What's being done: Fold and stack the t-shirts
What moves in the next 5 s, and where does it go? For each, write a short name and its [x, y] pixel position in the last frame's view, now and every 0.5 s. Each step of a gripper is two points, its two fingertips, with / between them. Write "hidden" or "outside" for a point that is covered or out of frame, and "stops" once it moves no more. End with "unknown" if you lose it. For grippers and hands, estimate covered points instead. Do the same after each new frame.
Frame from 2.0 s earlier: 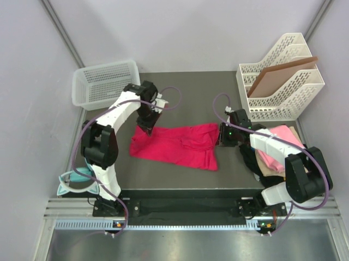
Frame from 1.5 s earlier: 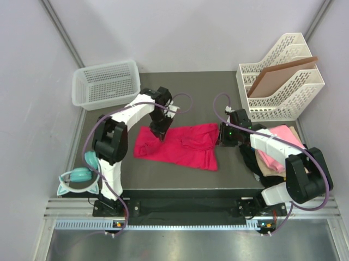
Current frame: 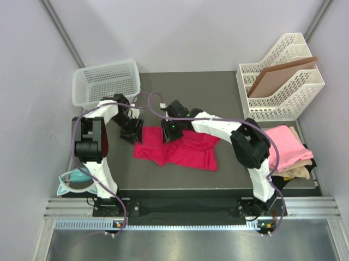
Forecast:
robot's right gripper: [163, 143]/[167, 142] [161, 139]/[165, 137] [165, 139]/[174, 135] [162, 140]/[171, 136] [162, 139]/[167, 137] [169, 140]/[171, 139] [176, 140]/[184, 136] [166, 135]/[174, 132] [166, 135]/[174, 133] [170, 140]/[176, 137] [174, 138]/[174, 138]

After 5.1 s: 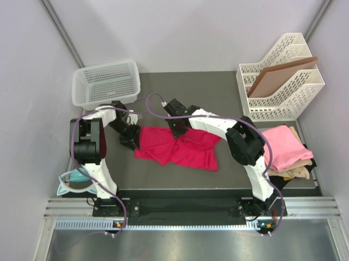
red t-shirt: [178, 146] [180, 145] [180, 145] [180, 145] [180, 145] [175, 146] [159, 145] [161, 144] [164, 145] [166, 146] [170, 147]
robot's left gripper: [135, 149]/[140, 149] [134, 149]/[140, 149] [133, 149]/[138, 149] [135, 147]/[142, 146] [141, 148]/[145, 148] [144, 149]/[144, 149] [118, 146]/[118, 146] [123, 128]/[123, 128] [152, 137]/[152, 137] [166, 143]/[166, 143] [175, 145]/[179, 147]
robot's right gripper: [175, 137]/[175, 137] [174, 130]/[175, 130] [177, 132]/[187, 126] [188, 123]/[200, 120] [194, 138]/[204, 135] [195, 140]/[204, 138] [197, 143]/[206, 141] [200, 147]/[209, 145] [204, 150]/[213, 148] [206, 152]/[215, 151] [206, 152]/[216, 150]

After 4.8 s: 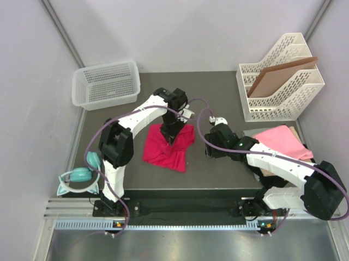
red t-shirt: [168, 147] [171, 148] [171, 148] [171, 148] [171, 148] [171, 148] [170, 149] [170, 149] [194, 138] [228, 127] [257, 128]
robot's left gripper: [171, 145]/[171, 145] [174, 140]/[187, 147] [160, 135]/[172, 140] [171, 142]/[181, 151] [184, 150]/[192, 160] [186, 153]/[194, 162] [187, 158]/[195, 167] [184, 140]/[193, 150] [137, 105]/[153, 114] [133, 119]/[146, 126] [130, 122]/[143, 129]
robot's right gripper: [207, 152]/[216, 150] [206, 152]/[216, 150] [195, 138]/[205, 139] [191, 131]/[197, 136] [190, 132]/[195, 137] [182, 136]/[187, 140] [178, 138]/[182, 141] [179, 142]/[180, 142] [198, 126]/[198, 127] [239, 115]/[240, 115] [267, 113]/[268, 114]

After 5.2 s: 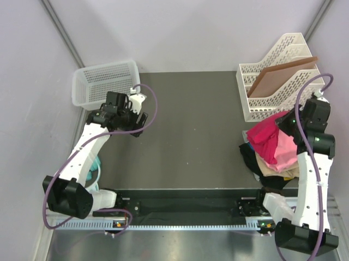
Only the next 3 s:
red t-shirt: [267, 136] [272, 145] [274, 147] [276, 147] [276, 147] [277, 147] [279, 147]
robot's left gripper: [129, 124]/[142, 131] [129, 124]/[142, 132] [127, 124]/[139, 132] [126, 125]/[138, 133] [124, 126]/[136, 134] [121, 126]/[134, 133] [106, 124]/[124, 126]
robot's right gripper: [278, 121]/[279, 121] [292, 154]/[292, 155] [294, 143]/[304, 162] [307, 109]/[320, 130] [282, 134]/[293, 151] [253, 103]/[269, 116] [185, 104]/[205, 101]

